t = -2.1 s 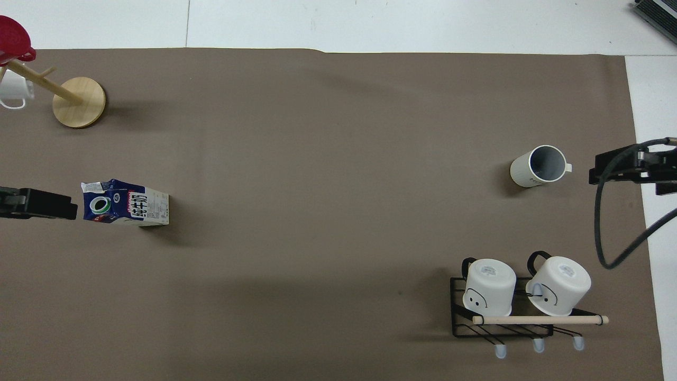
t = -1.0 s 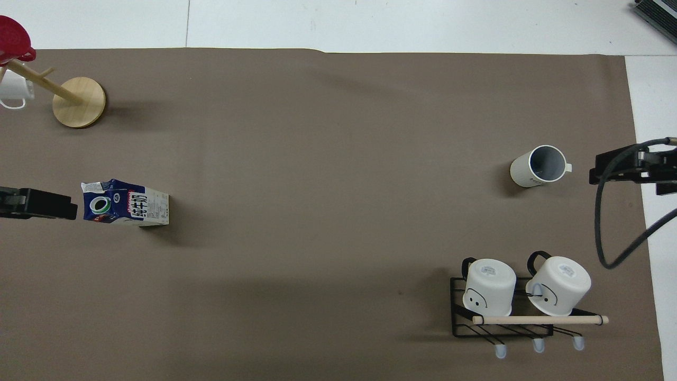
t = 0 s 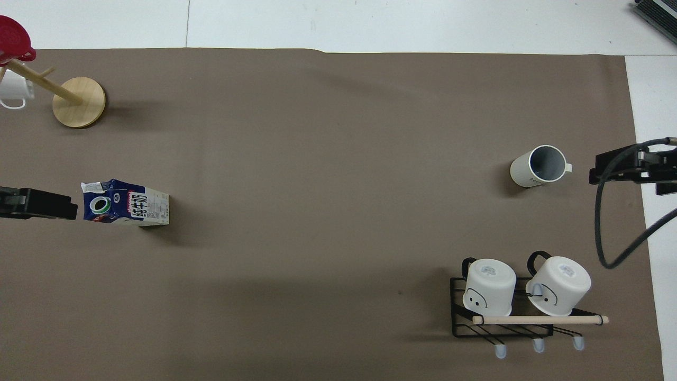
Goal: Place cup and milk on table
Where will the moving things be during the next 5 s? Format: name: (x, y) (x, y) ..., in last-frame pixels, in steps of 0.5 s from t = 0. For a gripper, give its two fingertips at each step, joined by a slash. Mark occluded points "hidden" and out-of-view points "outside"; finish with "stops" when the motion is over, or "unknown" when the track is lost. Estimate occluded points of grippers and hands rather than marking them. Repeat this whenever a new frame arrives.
robot's right gripper: (659, 187)/(595, 177) (659, 187)/(595, 177) (659, 187)/(595, 177) (659, 187)/(595, 177) (659, 187)/(595, 177) (659, 187)/(595, 177) (659, 187)/(595, 177) (659, 178)/(596, 168) (659, 173)/(596, 163) (651, 158)/(590, 148) (607, 149)/(557, 142)

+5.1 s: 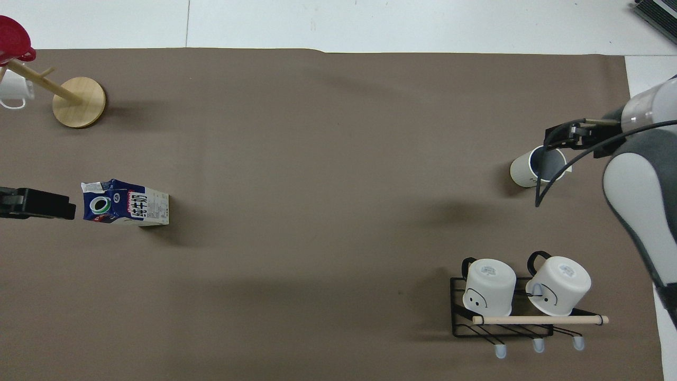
white cup with grey inside: (540, 166) (540, 166) (540, 166) (542, 166) (547, 166) hidden hidden hidden hidden hidden (348, 215)
blue and white milk carton: (126, 203) (126, 203) (126, 203) (126, 203) (126, 203) (126, 203) (126, 203) (126, 203) (125, 203) (122, 202) (139, 198)
robot's left gripper: (67, 210)/(4, 210) (67, 210)/(4, 210) (63, 210)/(1, 210) (68, 212)/(8, 212) (91, 208)/(37, 209) (101, 205)/(51, 204) (118, 208)/(72, 207) (119, 204)/(73, 203) (120, 200)/(83, 199) (117, 199)/(92, 199) (116, 192)/(93, 193)
robot's right gripper: (597, 151)/(549, 145) (566, 160)/(525, 157) (542, 172)/(507, 170) (526, 171)/(520, 171) (526, 166)/(524, 166) (422, 181)/(420, 182) (327, 204)/(325, 204) (312, 216)/(310, 216) (331, 214)/(328, 214) (340, 211)/(320, 212) (405, 184)/(358, 178)

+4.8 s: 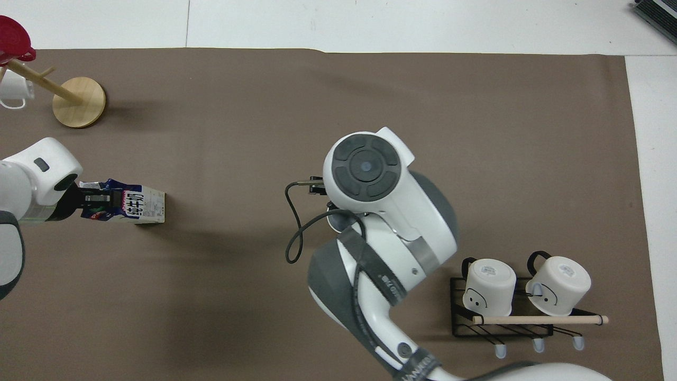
blue and white milk carton: (122, 202) (177, 190) (252, 209) (276, 212) (284, 213) stops
robot's left gripper: (115, 198)/(93, 198) (167, 182)/(144, 185) (254, 206)/(231, 208) (288, 210)/(267, 213) (292, 208)/(265, 211) (285, 202)/(236, 209) (196, 188)/(141, 189) (109, 182)/(49, 183) (105, 186)/(45, 187) (99, 192)/(38, 192) (86, 192)/(26, 193)
robot's right gripper: (375, 191)/(331, 188) (497, 160)/(444, 149) (614, 148)/(555, 136) (654, 183)/(589, 175) (652, 187)/(587, 179) (646, 187)/(583, 180) stops

